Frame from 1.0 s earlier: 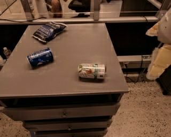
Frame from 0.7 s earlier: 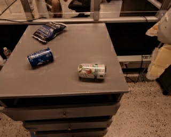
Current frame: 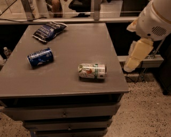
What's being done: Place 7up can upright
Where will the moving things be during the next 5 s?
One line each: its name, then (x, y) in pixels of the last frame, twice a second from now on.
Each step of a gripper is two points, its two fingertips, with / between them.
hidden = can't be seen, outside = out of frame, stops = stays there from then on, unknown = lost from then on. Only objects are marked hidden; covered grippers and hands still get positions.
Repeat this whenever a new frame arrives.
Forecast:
white and green 7up can: (92, 71) (92, 71) (92, 71) (92, 71) (92, 71) (92, 72) (93, 72) (93, 63) (93, 53) (92, 47) (91, 42)
robot gripper with yellow fingers: (127, 70)/(128, 29) (101, 69)/(109, 32) (83, 75)/(94, 41) (80, 81)/(90, 50) (79, 86)/(88, 55) (81, 83)/(86, 63) (81, 79)/(85, 65) (81, 68)/(85, 55) (80, 55)/(84, 44) (80, 47)/(85, 37) (80, 40)/(85, 31)

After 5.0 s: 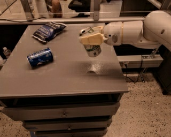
white and green 7up can: (91, 42) (90, 41) (91, 43) (92, 47) (92, 51) (92, 55) (92, 57) stops
robot gripper with yellow fingers: (80, 40)/(85, 31) (82, 38)/(87, 29) (84, 41)/(89, 32) (85, 45)/(90, 36) (85, 48)/(90, 40) (85, 52)/(90, 43) (85, 54)/(90, 45) (85, 57)/(92, 45) (86, 65)/(98, 44) (89, 64)/(100, 43) (98, 62)/(107, 39)

